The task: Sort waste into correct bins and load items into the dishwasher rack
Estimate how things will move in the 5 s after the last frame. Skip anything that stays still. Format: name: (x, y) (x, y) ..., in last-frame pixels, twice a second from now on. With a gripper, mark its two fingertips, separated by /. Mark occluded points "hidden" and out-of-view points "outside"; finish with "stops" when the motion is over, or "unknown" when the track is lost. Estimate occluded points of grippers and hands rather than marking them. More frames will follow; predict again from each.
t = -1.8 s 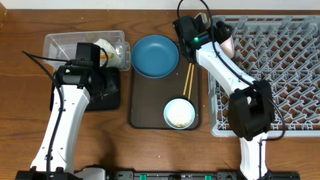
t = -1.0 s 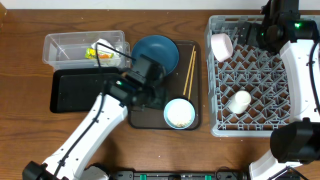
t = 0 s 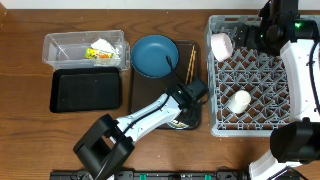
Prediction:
light blue bowl: (179, 114) (179, 114) (179, 114) (170, 110) (154, 101) (124, 94) (99, 88) (92, 83) (92, 76) (90, 75) (89, 75)
rice and food scraps: (179, 116) (179, 116) (179, 116) (170, 112) (154, 103) (122, 96) (96, 93) (89, 95) (93, 97) stops
robot's left gripper: (184, 117)/(194, 121) (187, 120)/(194, 124) (188, 121)/(191, 122) (184, 113)/(185, 113) (166, 100)/(167, 100) (133, 88)/(134, 88) (99, 81)/(100, 80) (90, 75)/(90, 75) (85, 68)/(85, 67) stops

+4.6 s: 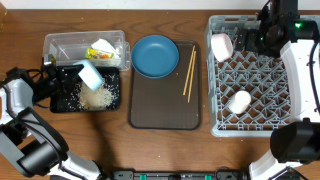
light blue bowl: (90, 75) (89, 75) (89, 74) (90, 74) (108, 78) (130, 83) (150, 98) (156, 105) stops
robot's left gripper: (84, 67)/(83, 67) (84, 67)/(83, 67) (83, 66)/(83, 66) (83, 66)/(82, 65) (93, 65)/(93, 65) (131, 75)/(131, 75) (164, 97)/(164, 98) (166, 104)/(171, 104) (147, 92)/(161, 90) (106, 79)/(124, 74) (104, 80)/(125, 74)
robot's right gripper: (236, 44)/(262, 49) (236, 44)/(262, 49) (236, 44)/(262, 49) (236, 44)/(262, 49) (236, 44)/(262, 49) (236, 44)/(262, 49) (236, 45)/(262, 49) (236, 45)/(262, 49) (223, 46)/(248, 49) (176, 81)/(197, 75) (165, 102)/(178, 97)

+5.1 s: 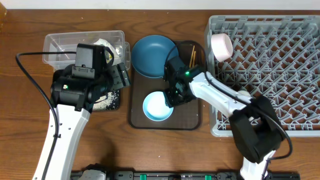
light blue bowl: (158, 106) (191, 86) (223, 66) (240, 59) (247, 62) (246, 63) (245, 64) (235, 71) (230, 77) stops
dark blue plate: (154, 56) (154, 56) (154, 56) (154, 56) (154, 56) (154, 56) (154, 56) (154, 56) (154, 56) (155, 59) (155, 64)
robot's right gripper: (167, 104)/(176, 101) (176, 102)/(176, 102) (241, 57)/(241, 57) (262, 59)/(262, 59) (255, 58)/(255, 58) (252, 59)/(252, 59) (253, 60)/(253, 60) (233, 68)/(241, 62) (221, 67)/(239, 55) (177, 45)/(198, 41) (172, 64)/(178, 64)

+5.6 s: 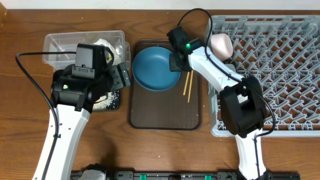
dark blue plate: (156, 69) (165, 54) (174, 40) (220, 18) (282, 17) (293, 24) (298, 28) (292, 31) (280, 32) (274, 34) (260, 49)
robot's right gripper: (180, 66)/(180, 66) (177, 68)/(182, 68) (180, 64)/(180, 64) (271, 9)/(271, 9) (317, 3)/(317, 3) (309, 11)/(309, 11) (315, 14)/(315, 14) (302, 21)/(302, 21) (278, 37)/(295, 29) (257, 33)/(285, 24) (254, 15)/(286, 9)

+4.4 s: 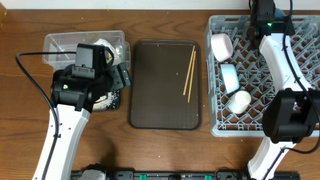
dark blue plate: (277, 31) (262, 46) (254, 55) stops
wooden chopstick: (189, 71) (189, 71) (189, 71) (189, 71) (189, 71) (189, 71) (189, 71) (186, 71) (204, 45) (214, 63) (222, 93)
robot's right gripper: (263, 36)/(291, 27) (254, 17)/(286, 10) (240, 17)/(271, 11) (195, 36)/(219, 31) (173, 58)/(187, 57) (180, 71)/(186, 71) (185, 76)/(189, 75) (187, 77)/(187, 77) (198, 50)/(198, 50) (219, 80)/(219, 80) (223, 95)/(223, 95)

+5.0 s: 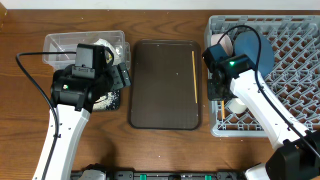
wooden chopstick: (222, 93) (220, 99) (219, 102) stops
wooden chopstick: (194, 77) (194, 77) (194, 77) (194, 77) (194, 77) (194, 78) (195, 80) (208, 82) (219, 85) (221, 95) (222, 102)
robot's right gripper: (223, 95)/(223, 95) (216, 93)/(229, 93) (198, 69)/(211, 68) (186, 75)/(196, 74) (189, 82)/(197, 81) (193, 81)/(194, 81) (192, 83)/(192, 83) (215, 76)/(215, 76) (220, 88)/(220, 88) (219, 90)/(225, 89) (214, 78)/(224, 77)

